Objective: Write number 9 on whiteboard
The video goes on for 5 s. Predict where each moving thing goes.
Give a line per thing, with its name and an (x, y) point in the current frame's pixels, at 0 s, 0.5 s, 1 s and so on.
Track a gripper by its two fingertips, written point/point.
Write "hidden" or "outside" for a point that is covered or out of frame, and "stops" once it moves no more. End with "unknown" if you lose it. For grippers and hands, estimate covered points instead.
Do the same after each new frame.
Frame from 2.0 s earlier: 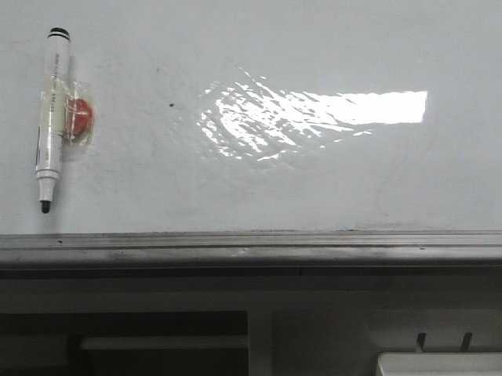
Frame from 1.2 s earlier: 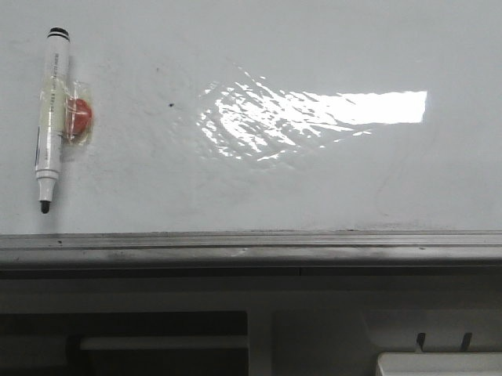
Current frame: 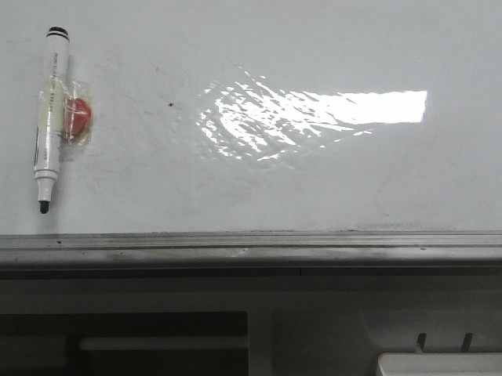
white marker with taped red magnet: (53, 119) (53, 119) (53, 119) (53, 119) (53, 119) (53, 119) (53, 119) (70, 113) (120, 96) (155, 73) (154, 57)
left gripper: outside outside outside outside outside (38, 124)/(8, 117) (86, 159)/(37, 143) (87, 159)/(59, 146) (113, 159)/(92, 135) (140, 150)/(118, 113) (149, 134)/(125, 93)
right gripper: outside outside outside outside outside outside outside outside outside (280, 37)/(332, 53) (176, 8)/(238, 21)

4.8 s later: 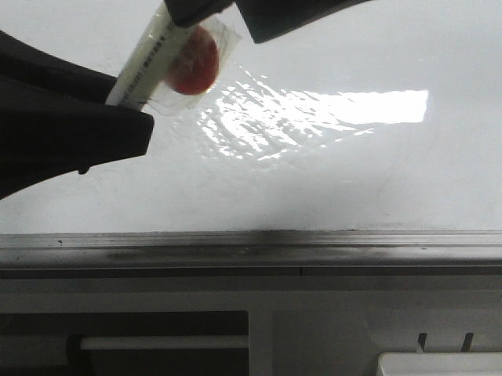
white marker with taped red magnet: (155, 56) (153, 57) (155, 67) (180, 53) (204, 39) (229, 25) (269, 58) (236, 76) (158, 53) (135, 51) (116, 58)
left gripper: (149, 133)/(125, 92) (149, 136)/(124, 94) (143, 128)/(127, 88) outside outside outside outside (30, 56)/(4, 27) (102, 103)/(67, 66) (149, 126)/(119, 92) (125, 114)/(104, 95)
right gripper: (174, 13)/(251, 28) (179, 0)/(217, 11) (173, 13)/(212, 25) outside outside outside (282, 41)/(311, 53) (247, 16)/(277, 27) outside (166, 0)/(198, 0) (185, 0)/(212, 5)

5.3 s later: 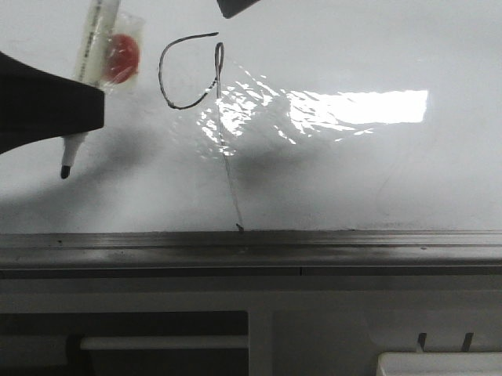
white marker with taped red magnet: (90, 62) (73, 110) stops
left gripper: (102, 108)/(82, 98) (89, 146)/(67, 129) (100, 135)/(49, 90) outside outside outside outside outside outside outside outside

